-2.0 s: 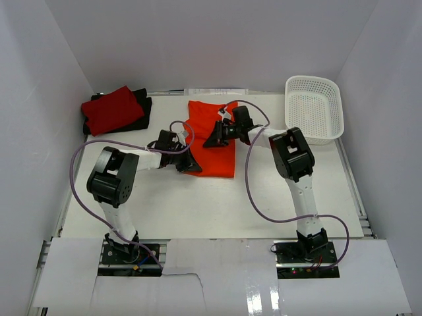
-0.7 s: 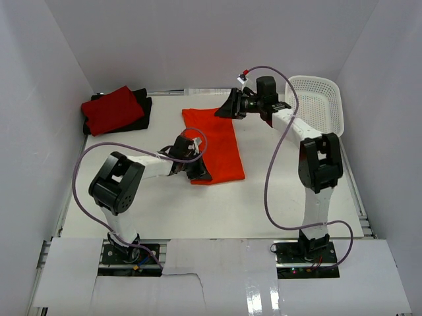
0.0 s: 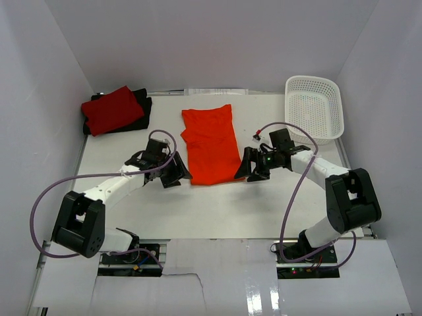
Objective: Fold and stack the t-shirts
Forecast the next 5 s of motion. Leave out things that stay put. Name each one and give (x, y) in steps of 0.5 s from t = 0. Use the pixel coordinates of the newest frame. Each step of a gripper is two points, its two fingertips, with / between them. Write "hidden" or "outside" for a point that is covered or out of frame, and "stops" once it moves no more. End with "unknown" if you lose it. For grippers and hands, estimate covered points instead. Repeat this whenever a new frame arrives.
orange t-shirt: (213, 146) (213, 146) (213, 146) (213, 146) (213, 146) (213, 146) (213, 146) (216, 158) (218, 169) (218, 166) (218, 155)
robot's left gripper: (181, 183)/(192, 177) (182, 194)/(192, 187) (184, 192)/(193, 184) (184, 190)/(192, 181) (184, 188)/(193, 180) (188, 185)/(193, 180) (195, 183)/(195, 183) (195, 189)/(195, 189) (191, 205)/(191, 205) (194, 194)/(194, 194) (190, 170)/(190, 170)
robot's right gripper: (235, 177)/(247, 180) (237, 180)/(248, 185) (236, 176)/(243, 181) (236, 172)/(243, 177) (240, 176)/(242, 177) (241, 177)/(241, 177) (240, 177)/(240, 177) (239, 188)/(239, 188) (245, 206)/(245, 206) (242, 195)/(242, 195) (239, 173)/(239, 173)

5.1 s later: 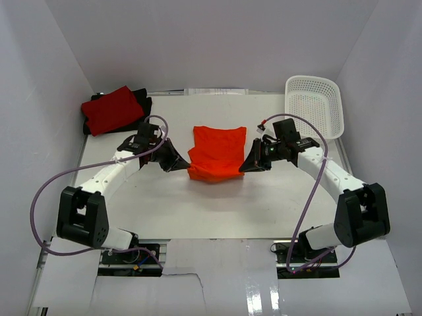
orange t-shirt: (218, 154) (219, 148) (220, 142) (220, 144) (220, 165) (221, 174) (220, 170) (219, 162) (218, 155) (219, 151) (220, 149)
robot's left gripper: (190, 166)/(190, 166) (196, 140)/(196, 140) (198, 132)/(198, 132) (194, 144)/(194, 144) (193, 194)/(193, 194) (200, 214)/(200, 214) (200, 176)/(200, 176) (197, 146)/(197, 146) (196, 137)/(196, 137) (199, 124)/(199, 124) (200, 128)/(200, 128)
robot's right gripper: (239, 170)/(239, 170) (237, 146)/(237, 146) (240, 139)/(240, 139) (242, 154)/(242, 154) (246, 197)/(246, 197) (249, 211)/(249, 211) (243, 179)/(243, 179) (244, 152)/(244, 152) (242, 142)/(242, 142) (242, 131)/(242, 131) (242, 130)/(242, 130)

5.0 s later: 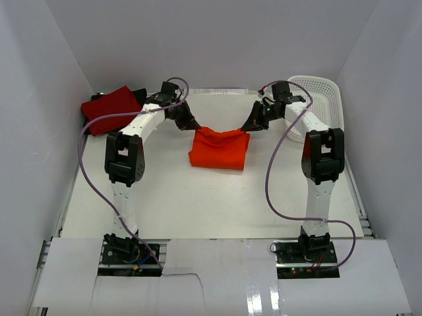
robot's left gripper: (200, 128)/(200, 128) (202, 123)/(202, 123) (199, 122)/(202, 119) (189, 119)/(202, 110) (203, 111)/(203, 111) (209, 125)/(209, 125) (206, 129)/(206, 129) (184, 114)/(184, 114) (200, 114)/(200, 114) (213, 139)/(213, 139) (214, 152)/(214, 152)
robot's right gripper: (242, 130)/(242, 130) (241, 124)/(241, 124) (240, 122)/(242, 124) (236, 109)/(247, 115) (231, 121)/(231, 121) (231, 130)/(231, 130) (234, 134)/(234, 134) (236, 130)/(236, 130) (233, 125)/(233, 125) (227, 152)/(227, 152) (227, 162)/(227, 162)

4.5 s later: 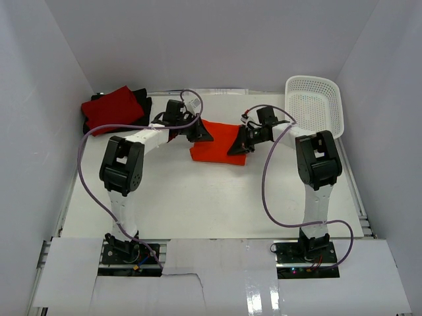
orange t-shirt: (221, 143) (220, 144) (219, 145) (216, 145) (215, 145) (215, 145) (216, 144) (207, 139) (177, 114) (162, 108) (143, 94)
robot's left gripper: (213, 139)/(213, 139) (214, 152)/(214, 152) (210, 153)/(210, 153) (201, 142)/(205, 141) (186, 142)/(200, 140) (191, 143)/(201, 141) (200, 144)/(200, 144) (190, 135)/(190, 135) (166, 107)/(166, 107) (152, 99)/(152, 99) (137, 81)/(137, 81)
robot's right gripper: (228, 153)/(228, 153) (227, 162)/(227, 162) (236, 169)/(236, 169) (231, 153)/(238, 156) (232, 156)/(242, 159) (233, 158)/(243, 161) (233, 159)/(243, 161) stops

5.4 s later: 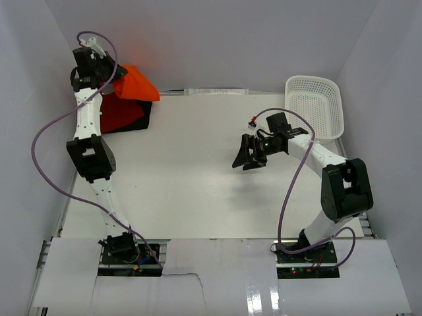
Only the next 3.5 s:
orange t-shirt: (134, 84) (123, 98) (117, 107) stops
robot's left gripper: (126, 70)/(126, 70) (107, 85)/(107, 85) (99, 112)/(99, 112) (82, 116)/(96, 104) (88, 118)/(103, 106) (107, 135)/(125, 123) (114, 162)/(133, 151) (112, 162)/(132, 152)
robot's right gripper: (232, 166)/(242, 169) (231, 167)/(241, 169) (227, 170)/(237, 172) (226, 170)/(236, 172) (224, 171)/(234, 172) (226, 163)/(236, 162) (235, 164)/(249, 160) (236, 166)/(250, 163)

